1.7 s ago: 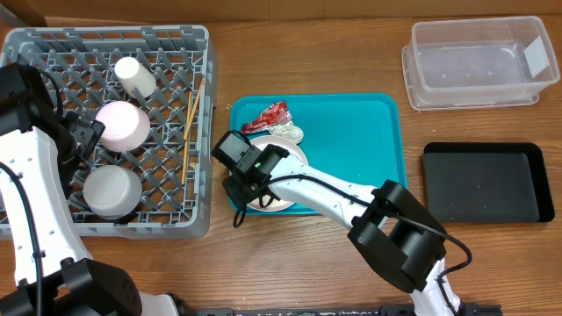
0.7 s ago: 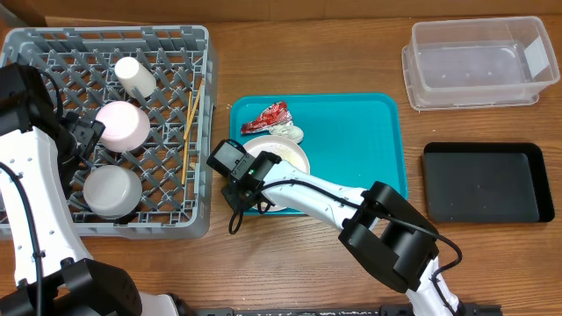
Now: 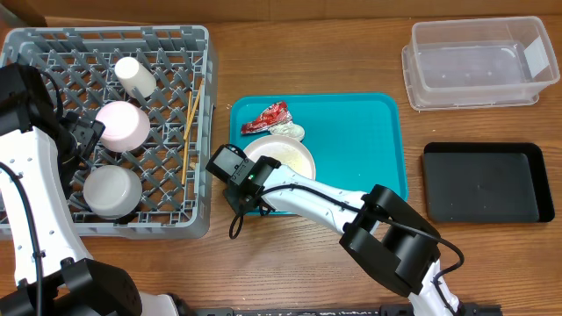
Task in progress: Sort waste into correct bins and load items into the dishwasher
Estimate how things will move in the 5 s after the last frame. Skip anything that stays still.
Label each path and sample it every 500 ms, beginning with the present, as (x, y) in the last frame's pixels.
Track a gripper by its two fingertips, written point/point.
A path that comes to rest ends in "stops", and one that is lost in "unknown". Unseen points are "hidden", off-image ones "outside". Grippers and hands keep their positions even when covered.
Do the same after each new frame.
pale pink plate: (278, 173) (306, 168) (334, 163) (363, 158) (376, 155) (392, 154) (424, 140) (479, 140) (500, 147) (501, 145) (506, 147)
white rice: (283, 167) (306, 167) (330, 167) (353, 167) (369, 163) (388, 159) (417, 149) (475, 156) (497, 168) (494, 174) (495, 184)
robot's right gripper: (247, 196)/(247, 195) (259, 191)/(259, 191) (287, 178)/(287, 178) (325, 162)/(325, 162) (338, 159)/(338, 159) (350, 155)/(350, 155) (388, 132)/(388, 132) (460, 106)/(460, 106) (486, 106)/(486, 107) (497, 105)/(497, 105) (518, 107)/(518, 107)

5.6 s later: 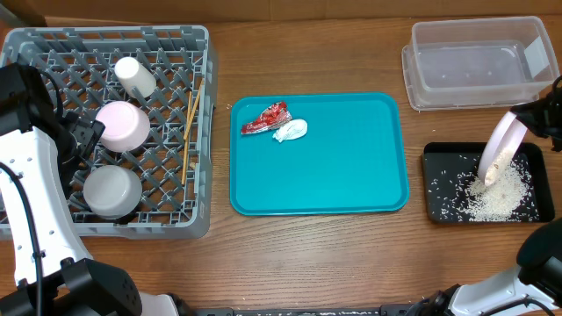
pale pink plate: (503, 147) (505, 148) (514, 149) (523, 151) (522, 154) (530, 165) (528, 161) (481, 131) (363, 118) (319, 139) (298, 167)
robot's right gripper: (513, 110)/(513, 110) (510, 115)/(510, 115) (538, 122)/(538, 122) (549, 116)/(549, 116) (547, 124)/(547, 124) (558, 136)/(558, 136) (557, 134)/(557, 134) (496, 107)/(497, 107) (334, 109)/(334, 109) (267, 156)/(267, 156) (255, 175)/(266, 174)

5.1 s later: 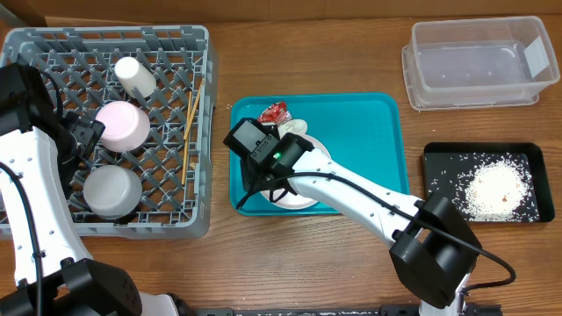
crumpled white napkin: (291, 129) (291, 129) (291, 129) (291, 129) (291, 129) hidden hidden hidden (460, 70) (483, 74) (484, 74)
robot's right gripper: (255, 178)/(269, 176) (266, 124)/(312, 126) (303, 78)/(331, 82) (285, 114)/(317, 115) (281, 131)/(312, 131) (294, 131)/(304, 131) (340, 93)/(340, 93) (462, 35)/(462, 35) (467, 31)/(509, 56) (350, 34)/(385, 51) (255, 94)/(293, 93)

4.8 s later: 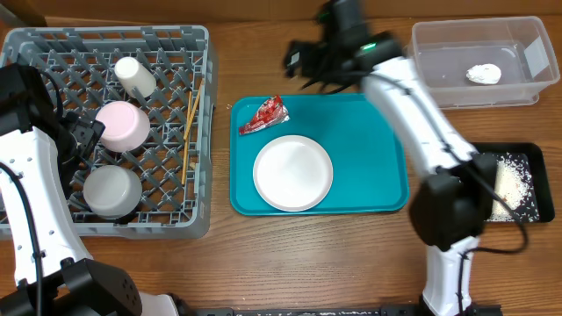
red foil wrapper: (265, 116) (265, 116) (266, 124) (273, 122) (374, 63) (452, 51) (447, 81) stops
robot's left gripper: (72, 188)/(95, 143) (72, 188)/(95, 143) (72, 188)/(95, 143) (72, 188)/(95, 143) (72, 188)/(95, 143) (72, 188)/(95, 143) (72, 188)/(95, 143) (72, 188)/(95, 143) (72, 188)/(95, 143) (110, 190)/(132, 145) (264, 155)/(307, 153)
robot's right gripper: (283, 66)/(322, 71) (253, 108)/(291, 105) (263, 115)/(291, 116) (295, 114)/(295, 114) (394, 29)/(394, 29) (493, 15)/(508, 31) (474, 32)/(509, 63) (542, 41)/outside outside stops

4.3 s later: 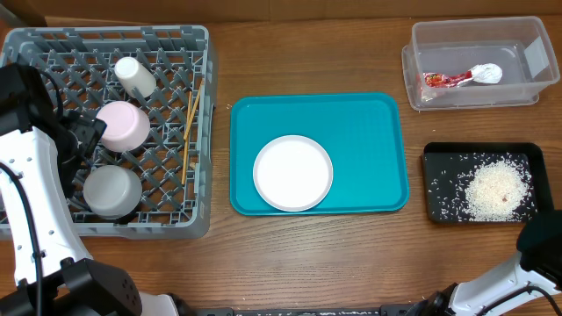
pale pink plate: (292, 173) (292, 173) (292, 173) (292, 173) (292, 173) (292, 173) (295, 148) (297, 118) (262, 75) (217, 46) (197, 57)
robot's left gripper: (79, 186)/(101, 141) (208, 159)/(245, 139) (312, 165)/(356, 176) (312, 177)/(338, 185) (327, 183)/(340, 187) (325, 181)/(337, 184) (327, 182)/(327, 182) (344, 152)/(344, 152) (276, 59)/(276, 59) (219, 41)/(219, 41) (201, 49)/(201, 49)

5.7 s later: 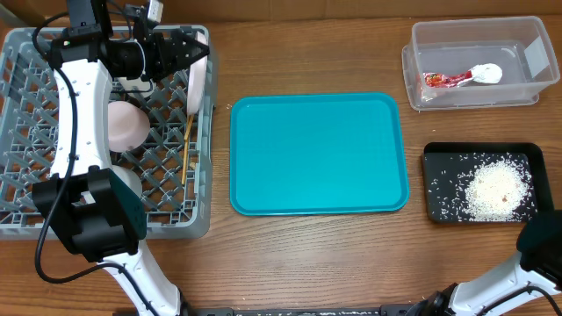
robot's left gripper: (187, 62)/(208, 49) (198, 72)/(213, 56) (194, 125)/(219, 130) (216, 206)/(242, 218) (180, 248)/(214, 225) (157, 227)/(196, 207) (183, 187)/(222, 188) (172, 187)/(215, 189) (167, 185)/(212, 188) stops

